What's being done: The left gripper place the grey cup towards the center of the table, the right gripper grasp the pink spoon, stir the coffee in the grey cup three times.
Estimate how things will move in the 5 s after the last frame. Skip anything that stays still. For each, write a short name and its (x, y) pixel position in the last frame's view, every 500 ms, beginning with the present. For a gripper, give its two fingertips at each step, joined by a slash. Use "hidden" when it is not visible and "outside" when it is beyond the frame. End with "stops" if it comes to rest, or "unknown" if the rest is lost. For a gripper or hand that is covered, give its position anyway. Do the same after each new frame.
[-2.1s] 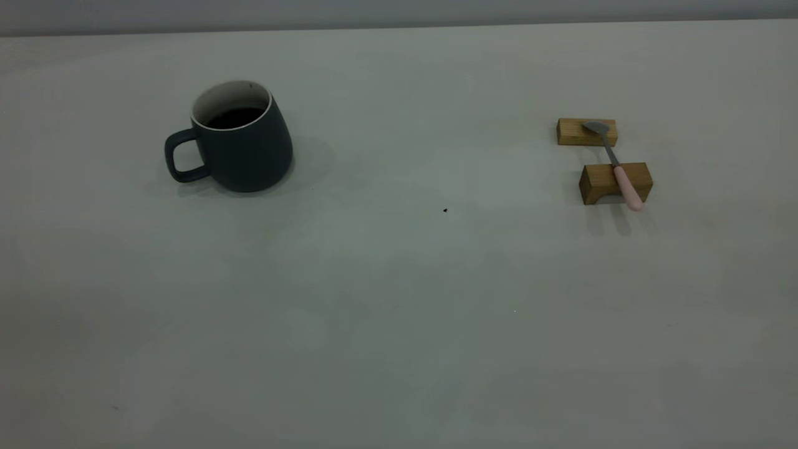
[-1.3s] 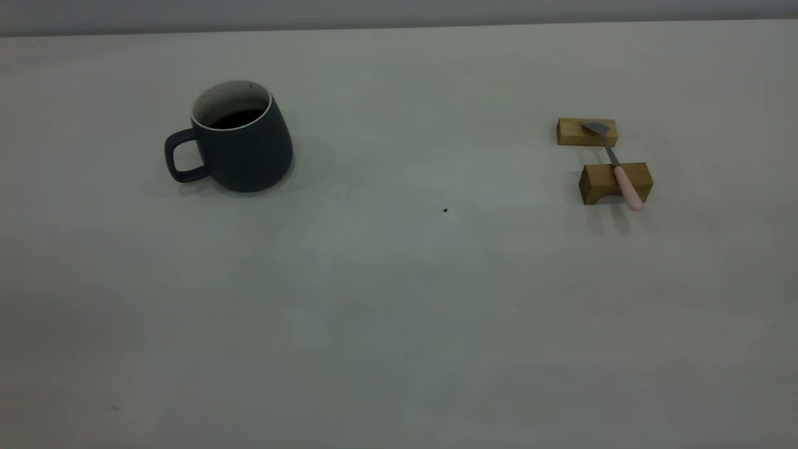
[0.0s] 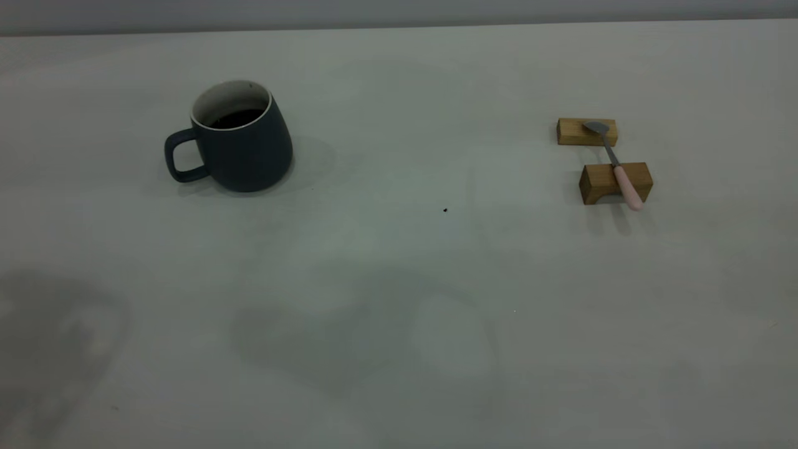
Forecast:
dark grey cup of coffee: (237, 137) (237, 137) (237, 137) (242, 138) (295, 142) (375, 147) (391, 148) stops
robot's left gripper: outside (48, 39)/(81, 78) (154, 58)/(163, 95) (197, 109)/(191, 142) (254, 115)/(249, 149) (338, 119)/(334, 155) (313, 115)/(311, 149) outside outside outside outside

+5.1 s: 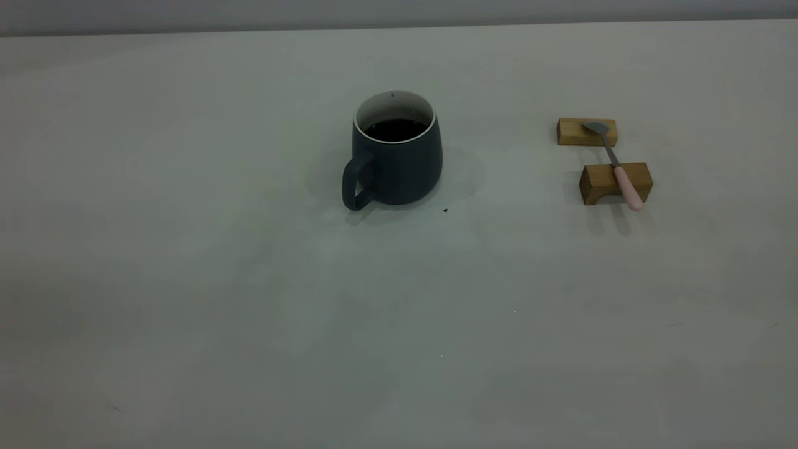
pink-handled spoon: (616, 165) (616, 165) (616, 165) (616, 165) (616, 165) (616, 165) (616, 165) (613, 163) (529, 113) (444, 64) (408, 62)
robot's right gripper: outside outside outside outside (647, 158)/(701, 162) (606, 183)/(654, 184) (607, 207)/(653, 206) (614, 214)/(646, 212) (625, 172)/(636, 172) (427, 78)/(437, 92) outside/(352, 2)

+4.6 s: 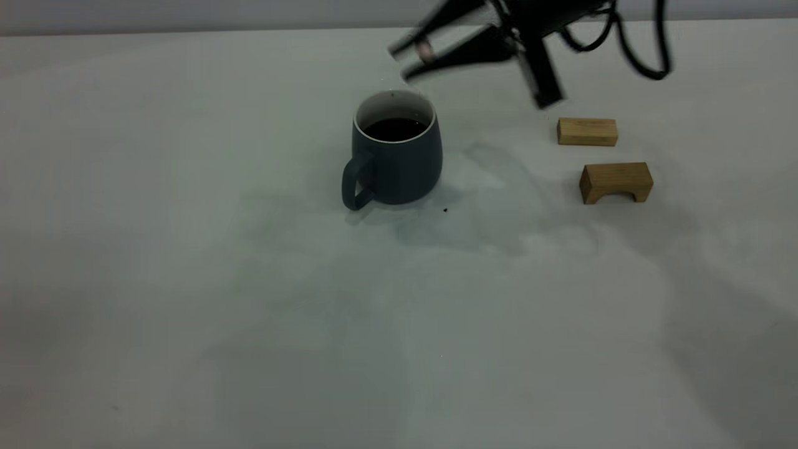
pink-handled spoon: (428, 54) (404, 64) (390, 77) (395, 92) (396, 89) (400, 100) (396, 97) (389, 98) (382, 111) (378, 112) (374, 113)
robot's right gripper: (401, 50)/(408, 66) outside/(350, 4) (346, 8)/(344, 17) (364, 43)/(363, 52) (359, 27)/(358, 36) (372, 65)/(373, 75) (343, 45)/(341, 53) (357, 69)/(357, 79) (341, 60)/(341, 70) (338, 62)/(339, 71) (353, 87)/(373, 133)

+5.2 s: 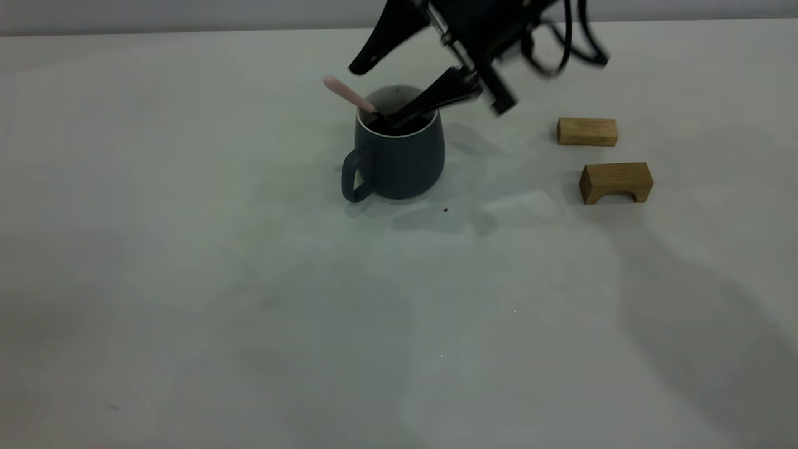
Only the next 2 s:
robot's right gripper: (360, 68)/(396, 120) (514, 13)/(544, 16) outside outside outside

